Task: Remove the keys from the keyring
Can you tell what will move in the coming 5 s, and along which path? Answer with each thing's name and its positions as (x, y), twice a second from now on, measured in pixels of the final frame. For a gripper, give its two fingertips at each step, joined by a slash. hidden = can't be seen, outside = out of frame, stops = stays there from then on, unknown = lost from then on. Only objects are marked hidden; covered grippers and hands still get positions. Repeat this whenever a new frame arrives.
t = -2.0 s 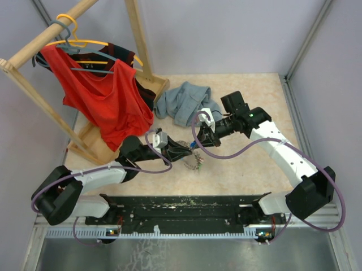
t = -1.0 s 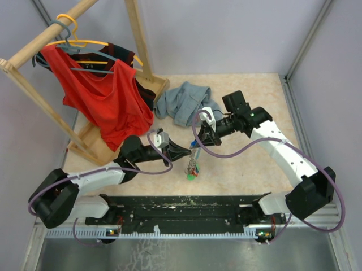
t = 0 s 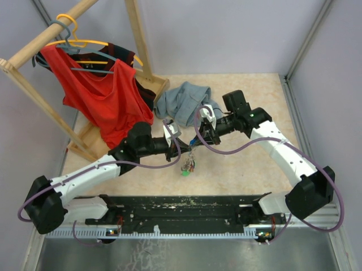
robot's left gripper: (191, 149)/(191, 149) (192, 150)/(192, 150) (187, 155)/(188, 158) (189, 159)/(190, 163) (190, 156)/(191, 160) (189, 162)/(191, 167) (192, 162)/(194, 166) (192, 160)/(193, 163) (191, 160)/(193, 162) (190, 158)/(193, 161) (192, 156)/(194, 159)

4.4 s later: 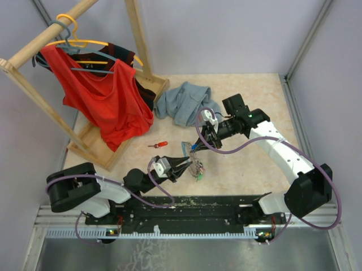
large metal keyring with blue handle: (192, 159) (191, 158) (190, 158) (190, 157) (191, 155) (191, 152) (190, 152) (187, 155) (190, 155) (186, 160) (185, 161)
robot's left gripper: (190, 158)/(192, 161) (192, 156)/(194, 159) (193, 156)/(194, 157) (191, 153)/(191, 153) (193, 149)/(193, 149) (193, 148)/(193, 148) (188, 150)/(188, 150) (181, 146)/(184, 152) (187, 145)/(189, 151) (191, 146)/(191, 146) (189, 147)/(189, 147)

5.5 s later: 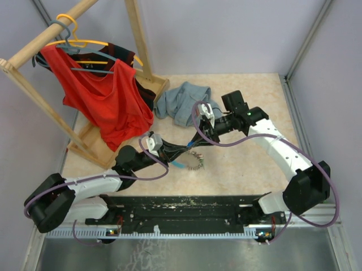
robot's left gripper: (187, 148)/(187, 148) (187, 149)/(187, 149) (187, 147)/(189, 151) (193, 147)/(194, 151) (195, 150)/(195, 150) (192, 151)/(192, 151) (189, 147)/(189, 147) (189, 145)/(189, 145) (189, 144)/(189, 144) (191, 145)/(191, 145) (190, 148)/(190, 148)
robot's right gripper: (192, 145)/(191, 142) (192, 145)/(191, 144) (192, 146)/(192, 145) (192, 146)/(192, 146) (192, 146)/(192, 146) (199, 144)/(197, 135) (195, 153)/(193, 147) (187, 153)/(186, 149) (186, 151)/(185, 149) stops

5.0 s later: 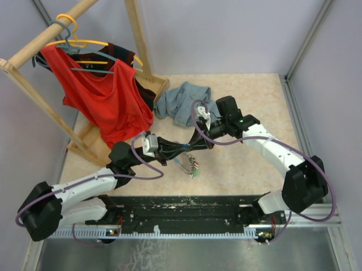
robot's left gripper: (189, 148)/(189, 148) (194, 148)/(194, 148) (195, 149)/(195, 149) (190, 148)/(190, 148) (185, 145)/(185, 145) (184, 142)/(184, 142) (182, 145)/(182, 145) (182, 147)/(182, 147) (183, 147)/(183, 147) (186, 148)/(186, 148) (187, 149)/(187, 149)
robot's right gripper: (185, 150)/(185, 150) (186, 152)/(186, 152) (186, 152)/(186, 152) (185, 151)/(185, 151) (185, 150)/(185, 150) (185, 149)/(185, 148) (186, 148)/(186, 147) (187, 154)/(187, 153) (188, 157)/(187, 155) (185, 154)/(184, 149) (183, 155)/(182, 152)

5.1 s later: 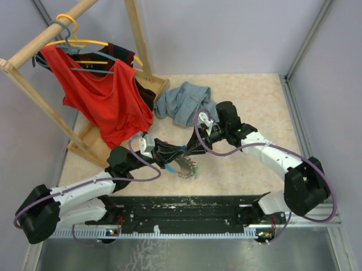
large metal keyring with blue handle: (180, 163) (180, 165) (181, 168) (176, 173) (177, 177) (181, 175) (181, 171) (181, 168) (181, 171) (181, 170) (184, 168)
blue-headed key: (183, 148) (183, 151) (183, 157) (182, 161) (183, 163) (184, 161) (184, 159) stops
robot's left gripper: (187, 149)/(187, 149) (188, 153)/(188, 153) (188, 158)/(188, 158) (185, 164)/(185, 164) (186, 164)/(186, 164) (188, 163)/(188, 163) (188, 160)/(188, 160) stops
robot's right gripper: (183, 155)/(182, 153) (183, 156)/(183, 156) (183, 158)/(183, 158) (185, 161)/(184, 161) (188, 165)/(183, 158) (189, 162)/(185, 154) (188, 158)/(185, 150) (191, 160)/(188, 154) (187, 160)/(184, 154) (186, 162)/(183, 157) (185, 163)/(182, 158)

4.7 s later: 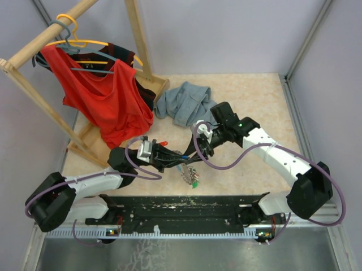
large metal keyring with blue handle: (185, 168) (183, 168) (182, 169) (179, 169) (179, 168) (180, 167) (179, 165) (178, 164) (177, 164) (180, 165) (181, 164)
blue-headed key: (185, 158) (184, 157) (183, 156) (182, 155) (181, 155) (179, 154) (177, 158) (174, 159) (176, 157) stops
robot's left gripper: (189, 159)/(189, 159) (188, 158)/(188, 158) (187, 157)/(187, 157) (187, 156)/(187, 156) (187, 156)/(187, 156) (186, 155)/(186, 155) (180, 159)/(180, 159) (178, 160)/(178, 160) (180, 157)/(180, 157) (182, 157)/(182, 157) (183, 157)/(183, 157)
robot's right gripper: (185, 163)/(182, 158) (184, 162)/(182, 159) (183, 160)/(183, 160) (184, 161)/(183, 160) (183, 161)/(182, 159) (182, 159)/(182, 159) (182, 156)/(182, 156) (182, 156)/(182, 156) (183, 160)/(182, 158) stops

